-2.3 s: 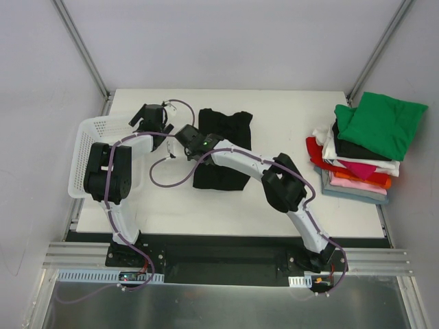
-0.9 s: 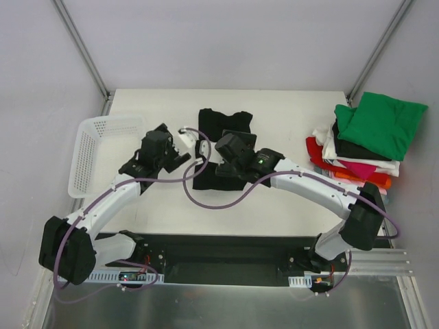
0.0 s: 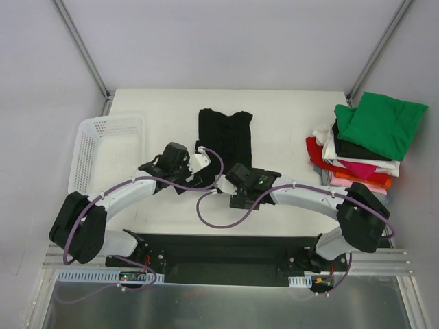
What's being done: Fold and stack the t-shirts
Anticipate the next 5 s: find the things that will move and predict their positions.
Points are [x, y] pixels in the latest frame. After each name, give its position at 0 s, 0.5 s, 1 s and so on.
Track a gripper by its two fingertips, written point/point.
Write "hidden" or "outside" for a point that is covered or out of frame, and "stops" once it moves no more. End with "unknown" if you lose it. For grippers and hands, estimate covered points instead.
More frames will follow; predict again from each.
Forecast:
black t-shirt: [223, 150] [223, 150] [223, 150] [223, 150] [223, 150] [223, 150] [223, 150] [224, 149] [224, 149] [226, 151] [230, 156]
robot's left gripper: [174, 163]/[186, 183] [183, 172]/[194, 192] [177, 171]/[188, 191] [187, 172]/[195, 193] [191, 175]/[198, 196] [195, 170]/[202, 191] [196, 165]/[203, 184] [192, 164]/[201, 184] [191, 165]/[198, 185] [191, 164]/[198, 182] [197, 166]/[203, 183]
robot's right gripper: [252, 200]/[254, 176] [249, 197]/[251, 174] [249, 195]/[251, 173] [246, 196]/[246, 175] [244, 196]/[244, 175] [244, 191]/[243, 170] [245, 185]/[244, 165] [243, 184]/[243, 169] [242, 182]/[242, 182] [243, 182]/[243, 182] [246, 189]/[246, 189]

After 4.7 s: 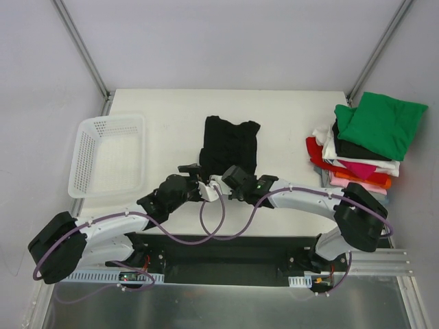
black t-shirt: [228, 154] [231, 159] [234, 165] [236, 170] [235, 168] [235, 162] [235, 152] [235, 148] [235, 155] [237, 159] [238, 160]
robot's left gripper: [195, 163]/[201, 181] [197, 167]/[203, 184] [197, 161]/[202, 176] [198, 150]/[204, 164] [165, 117]/[176, 129] [165, 123]/[176, 135] [167, 127]/[177, 140] [168, 129]/[178, 142] [169, 123]/[179, 135] [167, 118]/[178, 131] [167, 119]/[179, 132]
robot's right gripper: [246, 184]/[246, 184] [244, 192]/[244, 192] [252, 194]/[252, 194] [256, 193]/[256, 193] [252, 185]/[252, 185] [253, 168]/[253, 168] [255, 150]/[255, 150] [253, 141]/[253, 141] [258, 175]/[258, 175] [265, 190]/[266, 187] [252, 203]/[252, 192]

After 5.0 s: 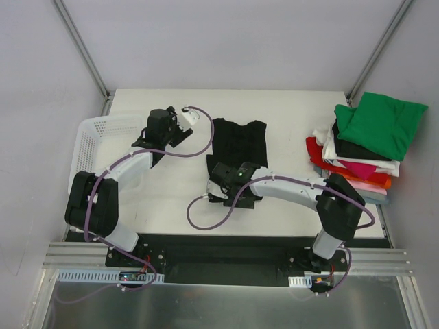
black t-shirt: [238, 160] [238, 160] [238, 159] [229, 176] [228, 173] [229, 166] [227, 156] [223, 149] [224, 160] [221, 186] [220, 188]
robot's left gripper: [167, 119]/[178, 132] [165, 121]/[177, 133] [165, 123]/[176, 135] [164, 123]/[176, 135] [163, 123]/[175, 135] [160, 123]/[172, 135] [157, 122]/[169, 134] [140, 101]/[155, 110] [139, 99]/[155, 108] [139, 101]/[155, 110] [141, 104]/[156, 114]
robot's right gripper: [250, 203]/[251, 191] [244, 196]/[243, 181] [241, 190]/[241, 190] [228, 204]/[228, 203] [228, 187]/[228, 187] [235, 172]/[235, 172] [237, 157]/[237, 155] [232, 146]/[232, 145] [236, 180]/[235, 179] [236, 211]/[236, 210] [230, 199]/[230, 198]

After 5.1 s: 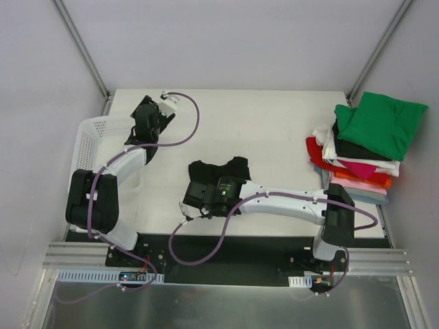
black t-shirt: [219, 187] [218, 178] [218, 169] stops
robot's left gripper: [141, 107]/[156, 116] [141, 109]/[156, 118] [142, 108]/[157, 118] [141, 108]/[156, 117] [140, 108]/[155, 117] [145, 116]/[160, 125] [169, 130]/[185, 147] [188, 139]/[200, 160] [191, 141]/[201, 162] [193, 143]/[203, 164] [193, 144]/[203, 165]
robot's right gripper: [228, 193]/[228, 192] [224, 169]/[224, 168] [220, 156]/[220, 153] [216, 151]/[212, 138] [217, 146]/[213, 133] [234, 150]/[237, 131] [253, 160]/[267, 143] [259, 147]/[274, 142] [254, 147]/[266, 149] [252, 150]/[263, 153] [251, 150]/[261, 154]

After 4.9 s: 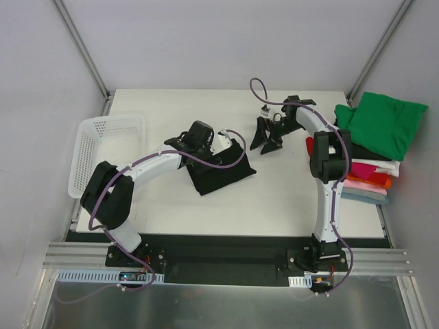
black t-shirt: [219, 167] [219, 167] [219, 169] [219, 169] [218, 170] [217, 171] [217, 172] [217, 173] [222, 171] [238, 158] [263, 143]
robot's left gripper: [193, 144]/[203, 165] [194, 147]/[203, 168] [196, 155]/[205, 175] [196, 156]/[205, 176] [196, 156]/[205, 176] [196, 156]/[205, 176] [195, 157]/[204, 177] [195, 157]/[204, 177] [191, 148]/[201, 169] [186, 136]/[198, 157] [186, 138]/[198, 158]
robot's right gripper: [251, 149]/[261, 153] [250, 150]/[260, 155] [250, 151]/[259, 155] [241, 155]/[250, 161] [236, 158]/[245, 164] [228, 164]/[236, 169] [222, 169]/[230, 174] [228, 175]/[228, 175] [234, 173]/[234, 173] [246, 162]/[246, 162] [276, 143]/[276, 143]

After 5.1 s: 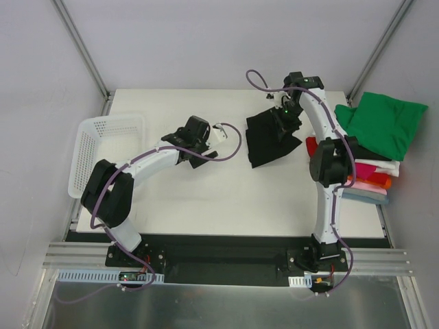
black t-shirt: [272, 138] [302, 121] [323, 98] [361, 99] [367, 97] [373, 112] [382, 122] [384, 118] stops
robot's left gripper: [187, 138]/[198, 158] [187, 140]/[198, 160] [187, 141]/[198, 161] [187, 143]/[198, 163] [187, 143]/[198, 163] [185, 146]/[196, 166] stops
robot's right gripper: [281, 140]/[282, 140] [307, 127]/[307, 127] [335, 108]/[336, 107] [375, 113]/[376, 113] [381, 108]/[382, 108] [387, 125]/[388, 125] [403, 142]/[404, 142] [406, 130]/[406, 130] [401, 125]/[420, 124] [409, 111]/[438, 109] [394, 115]/[421, 113]

